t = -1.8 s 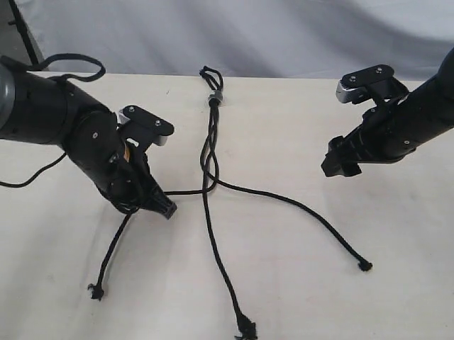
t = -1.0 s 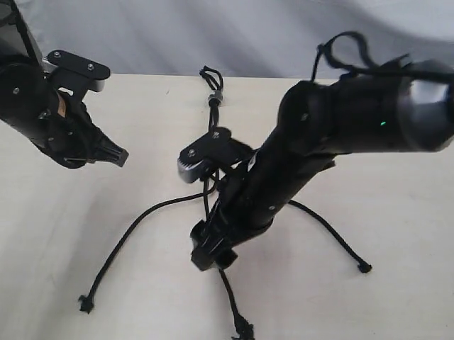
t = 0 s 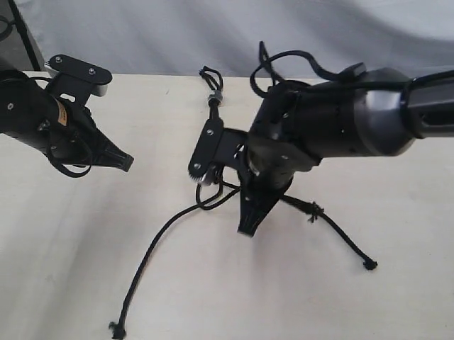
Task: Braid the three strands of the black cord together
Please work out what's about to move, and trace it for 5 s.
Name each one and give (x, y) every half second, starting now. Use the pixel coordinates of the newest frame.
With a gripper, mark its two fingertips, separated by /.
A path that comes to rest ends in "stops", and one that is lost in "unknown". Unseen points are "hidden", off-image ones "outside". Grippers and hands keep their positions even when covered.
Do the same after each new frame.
black three-strand cord: (221, 195) (220, 201) (219, 207) (220, 211) (223, 211) (223, 211) (223, 211) (220, 210) (215, 209) (217, 210) (220, 212)
robot's left gripper: (95, 156)/(96, 156) (95, 156)/(96, 156) (95, 156)/(96, 156) (95, 156)/(96, 157) (96, 157)/(96, 157) (168, 197)/(169, 197) (223, 258)/(241, 277) (224, 256)/(225, 258) (167, 214)/(167, 215) (229, 269)/(230, 270) (191, 232)/(192, 233)
robot's right gripper: (259, 192)/(259, 190) (288, 196)/(289, 194) (237, 277)/(237, 275) (289, 224)/(289, 222) (293, 245)/(301, 218) (304, 171)/(335, 126) (353, 138)/(401, 105) stops

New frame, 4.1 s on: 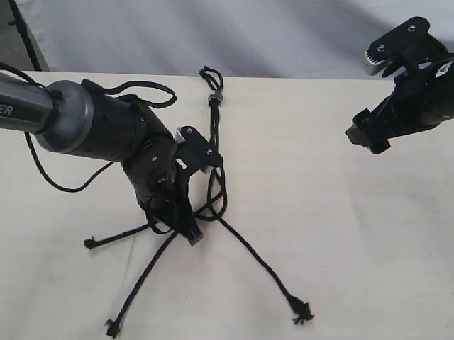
black three-strand cord: (214, 208) (218, 211) (221, 213) (223, 215) (223, 215) (223, 215) (223, 216) (221, 212) (222, 215) stops
robot's left gripper: (171, 218)/(172, 219) (221, 255)/(222, 256) (188, 237)/(189, 238) (166, 230)/(191, 261) (109, 137)/(142, 164) (99, 134)/(134, 160) (100, 133)/(135, 158) (102, 131)/(136, 156) (102, 131)/(136, 156) (102, 131)/(136, 156) (124, 144)/(160, 167)
robot's right gripper: (352, 136)/(401, 104) (352, 136)/(400, 105) (350, 135)/(399, 105) (340, 129)/(392, 107) (235, 169)/(280, 136) (210, 301)/(250, 248) (239, 306)/(241, 302) (259, 220)/(260, 217) (253, 301)/(252, 298) (253, 291)/(253, 289) (258, 215)/(277, 160)

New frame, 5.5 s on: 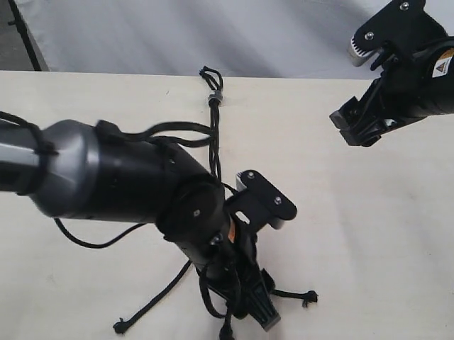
black three-strand cord: (222, 216) (224, 214) (226, 212) (227, 211) (229, 213) (230, 215) stops
robot's left gripper: (228, 263)/(258, 302) (224, 288)/(255, 326) (227, 305)/(228, 307) (201, 244)/(201, 246) (191, 254)/(192, 256) (226, 303)/(226, 305) (224, 300)/(224, 302) (212, 261)/(231, 305) (127, 74)/(128, 74) (42, 93)/(42, 94) outside
robot's right gripper: (337, 119)/(384, 80) (337, 117)/(384, 78) (337, 117)/(384, 78) (337, 117)/(384, 78) (337, 117)/(384, 78) (337, 117)/(384, 78) (337, 117)/(384, 78) (334, 116)/(382, 79) (333, 110)/(382, 73) stops

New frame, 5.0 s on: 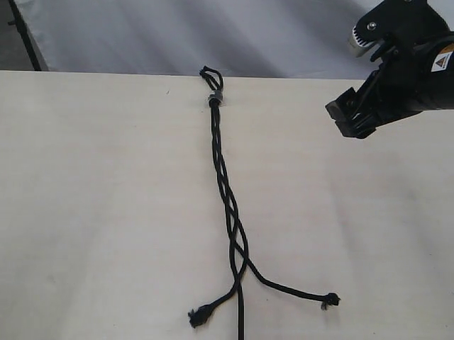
robot's right gripper: (333, 110)/(382, 73) (333, 110)/(382, 73) (333, 110)/(382, 73) (333, 110)/(382, 73) (333, 110)/(382, 73) (333, 110)/(382, 73) (332, 109)/(382, 73) (362, 131)/(425, 128) (410, 201)/outside outside outside

